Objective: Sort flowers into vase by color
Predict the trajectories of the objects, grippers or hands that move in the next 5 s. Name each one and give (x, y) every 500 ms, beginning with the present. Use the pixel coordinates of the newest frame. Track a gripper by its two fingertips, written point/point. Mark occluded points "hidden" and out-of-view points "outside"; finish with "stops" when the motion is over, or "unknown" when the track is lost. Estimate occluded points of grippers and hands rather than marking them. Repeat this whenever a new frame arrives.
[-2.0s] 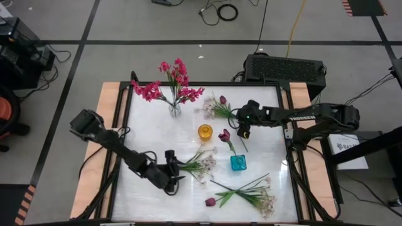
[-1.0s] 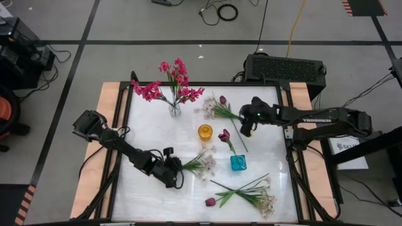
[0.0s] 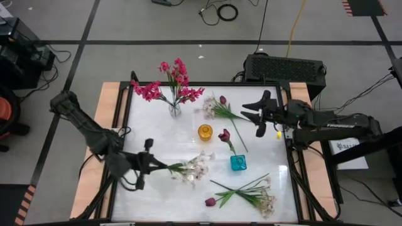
white flower bunch: (189, 168) (161, 155) (152, 147) (156, 143) (159, 141) (163, 139) (166, 123) (185, 102) (179, 96) (174, 97) (173, 98)
robot's left gripper: (167, 166)/(167, 167) (168, 147)/(168, 148) (168, 142)/(168, 144) (172, 147)/(172, 149) (177, 144)/(176, 146) (179, 144)/(179, 146) (186, 133)/(185, 140) (187, 116)/(188, 130) (188, 111)/(191, 125) (198, 107)/(203, 121) (194, 109)/(198, 122)
robot's right gripper: (240, 112)/(242, 106) (234, 127)/(233, 119) (202, 143)/(202, 134) (183, 146)/(182, 132) (183, 150)/(181, 139) (180, 145)/(180, 142) (190, 137)/(190, 137) (202, 125)/(202, 125) stops

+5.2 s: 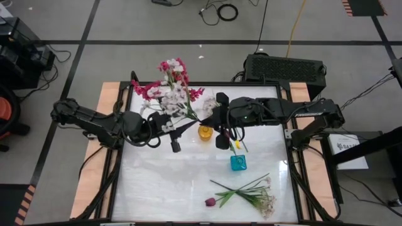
white flower bunch: (172, 98) (173, 100) (169, 100) (169, 98) (177, 97) (183, 97) (190, 97) (196, 97) (199, 99) (202, 102) (205, 102)
robot's left gripper: (195, 112)/(197, 121) (196, 115)/(197, 119) (193, 115)/(193, 115) (187, 114)/(187, 114) (192, 113)/(193, 113) (195, 112)/(195, 112) (198, 111)/(198, 112) (204, 110)/(205, 110) (203, 116)/(203, 117) stops
robot's right gripper: (200, 123)/(200, 123) (201, 123)/(201, 123) (207, 126)/(207, 118) (236, 101)/(239, 90) (241, 98)/(244, 90) (246, 100)/(249, 93) (247, 102)/(250, 94) (246, 103)/(249, 96) stops

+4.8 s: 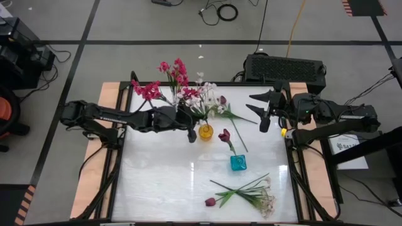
white flower bunch: (204, 102) (205, 102) (207, 104) (212, 107) (216, 111) (220, 114) stops
robot's left gripper: (207, 117)/(207, 117) (206, 117)/(206, 118) (206, 119)/(206, 120) (206, 119)/(207, 121) (203, 116)/(206, 124) (195, 121)/(199, 130) (194, 140)/(196, 151) (192, 145)/(194, 156) stops
robot's right gripper: (246, 105)/(249, 97) (246, 105)/(249, 97) (246, 105)/(249, 97) (246, 106)/(249, 98) (245, 108)/(248, 100) (247, 106)/(251, 99) (254, 109)/(258, 103) (246, 112)/(249, 107) (238, 119)/(240, 113) (237, 119)/(239, 114) (238, 117)/(238, 117)

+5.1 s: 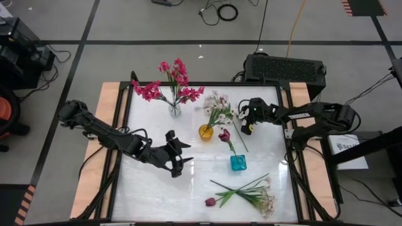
white flower bunch: (217, 109) (218, 108) (219, 105) (228, 86) (249, 61) (228, 70) (206, 79) (195, 85) (191, 89) (187, 93) (185, 103)
robot's left gripper: (191, 147)/(193, 158) (191, 147)/(193, 158) (191, 147)/(193, 158) (191, 146)/(194, 158) (197, 139)/(199, 151) (201, 119)/(206, 132) (205, 109)/(210, 123) (202, 99)/(210, 115) (208, 99)/(216, 116) (209, 102)/(215, 114) (211, 108)/(211, 108)
robot's right gripper: (238, 118)/(239, 116) (239, 117)/(240, 114) (240, 114)/(240, 114) (247, 103)/(247, 103) (260, 88)/(260, 88) (262, 92)/(262, 92) (240, 101)/(240, 101) (217, 109)/(217, 109) stops

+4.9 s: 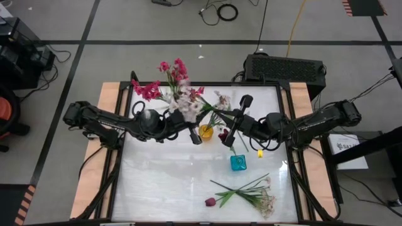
white flower bunch: (187, 102) (178, 104) (163, 113) (169, 114) (170, 115) (173, 115) (182, 110) (186, 106) (188, 105) stops
robot's left gripper: (211, 107)/(212, 108) (199, 106)/(199, 106) (187, 120)/(187, 121) (189, 120)/(189, 121) (189, 122)/(189, 123) (189, 123)/(189, 124) (197, 118)/(197, 118) (199, 116)/(199, 117) stops
robot's right gripper: (215, 110)/(215, 110) (219, 116)/(222, 108) (238, 119)/(240, 109) (244, 118)/(246, 108) stops

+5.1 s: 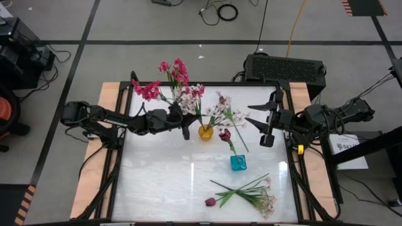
white flower bunch: (190, 103) (188, 105) (190, 116) (192, 118) stops
robot's left gripper: (199, 115)/(200, 116) (198, 116)/(200, 119) (197, 120)/(200, 127) (193, 121)/(198, 133) (183, 127)/(188, 140) (178, 143)/(181, 157) (175, 144)/(180, 158) (179, 145)/(183, 159) stops
robot's right gripper: (245, 118)/(247, 107) (245, 118)/(247, 107) (245, 118)/(247, 107) (245, 113)/(248, 103) (254, 108)/(258, 99) (256, 111)/(261, 105) (247, 127)/(252, 122) (243, 128)/(247, 124) (238, 131)/(242, 126) (236, 133)/(239, 129) (238, 132)/(241, 129)

